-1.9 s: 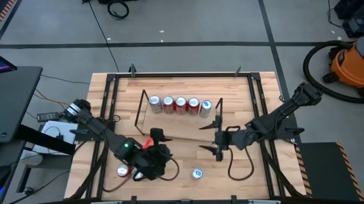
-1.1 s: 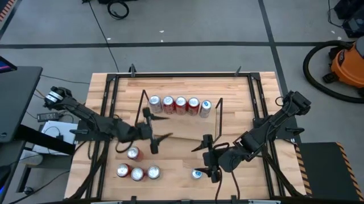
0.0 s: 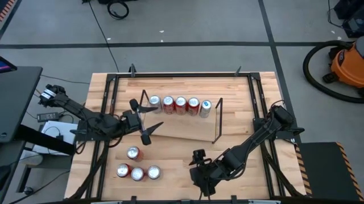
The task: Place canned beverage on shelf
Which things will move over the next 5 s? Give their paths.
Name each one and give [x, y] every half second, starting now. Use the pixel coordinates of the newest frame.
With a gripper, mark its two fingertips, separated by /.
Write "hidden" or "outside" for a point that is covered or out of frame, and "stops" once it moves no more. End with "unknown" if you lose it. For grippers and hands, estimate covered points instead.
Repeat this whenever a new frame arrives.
slim silver can with blue tab: hidden hidden hidden hidden [202, 144] [203, 139] [204, 131] [205, 122] stops
robot's right gripper: [194, 184]/[190, 165] [197, 182]/[193, 164] [195, 178]/[192, 164] [196, 172]/[194, 161] [200, 155]/[198, 144] [203, 145]/[200, 134] [203, 136]/[201, 126] [203, 131]/[203, 121] [204, 131]/[204, 119] [204, 128]/[204, 116] [200, 126]/[200, 113]

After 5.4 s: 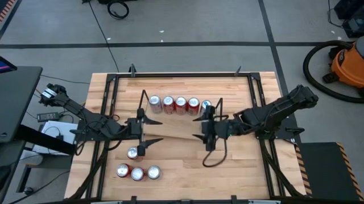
robot's left gripper: [163, 124]/[163, 139] [163, 142]/[162, 156] [162, 163]/[162, 178] [162, 164]/[163, 178] [164, 161]/[164, 175] [166, 155]/[165, 169] [170, 150]/[170, 167] [163, 162]/[161, 180] [159, 163]/[158, 181] [159, 162]/[158, 179] [157, 158]/[157, 172]
robot's right gripper: [193, 134]/[193, 120] [188, 129]/[188, 115] [191, 126]/[192, 112] [193, 129]/[193, 115] [194, 130]/[194, 116] stops

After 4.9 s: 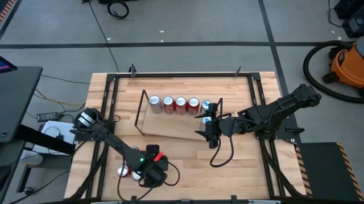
silver soda can: hidden hidden hidden [155, 129] [153, 118] stops
robot's left gripper: [158, 159]/[158, 173] [155, 153]/[154, 165] [156, 135]/[155, 148] [155, 119]/[155, 131] [152, 111]/[152, 122] [154, 111]/[154, 122] [154, 110]/[155, 124] [153, 108]/[152, 123] [154, 108]/[151, 123] [158, 108]/[159, 124] [151, 148]/[152, 165]

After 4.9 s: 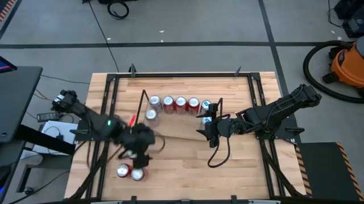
red soda can: [135, 154] hidden hidden [135, 154] [135, 154] [135, 154] [135, 154] [135, 154] hidden hidden [161, 155]
robot's left gripper: [152, 141]/[153, 157] [150, 162]/[150, 179] [145, 160]/[147, 177] [133, 145]/[139, 160] [126, 135]/[135, 148] [129, 142]/[138, 153] [130, 146]/[139, 157] [130, 147]/[139, 159] [131, 146]/[139, 159] [137, 148]/[142, 159] [159, 144]/[161, 157]

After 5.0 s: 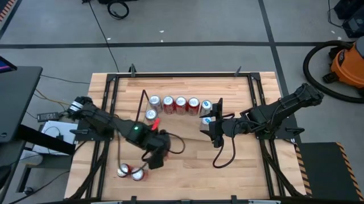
red soda can: [161, 155] [175, 139] [181, 125] [181, 124] [181, 122] [180, 121] [180, 121] [180, 121] hidden hidden [180, 121]
robot's left gripper: [159, 144]/[161, 157] [176, 130]/[171, 142] [182, 117]/[179, 129] [177, 118]/[177, 129] [180, 113]/[181, 124] [181, 113]/[182, 124] [181, 113]/[182, 127] [181, 112]/[182, 126] [183, 108]/[184, 125] [170, 142]/[171, 160] [151, 159]/[154, 177]
robot's right gripper: [200, 131]/[200, 117] [209, 128]/[210, 115] [215, 130]/[216, 117] [215, 130]/[217, 116] [215, 130]/[217, 117] [215, 130]/[216, 117] [215, 130]/[216, 117] [214, 130]/[216, 117] [215, 130]/[216, 117] [214, 130]/[215, 117] [212, 131]/[213, 118]

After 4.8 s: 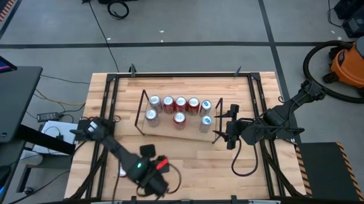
robot's left gripper: [155, 156]/[158, 174] [154, 156]/[158, 172] [160, 149]/[163, 164] [151, 156]/[155, 171] [140, 161]/[146, 177] [140, 165]/[145, 182] [140, 167]/[143, 184] [142, 164]/[143, 178] [150, 153]/[148, 166] [166, 132]/[161, 144] [169, 122]/[163, 133]

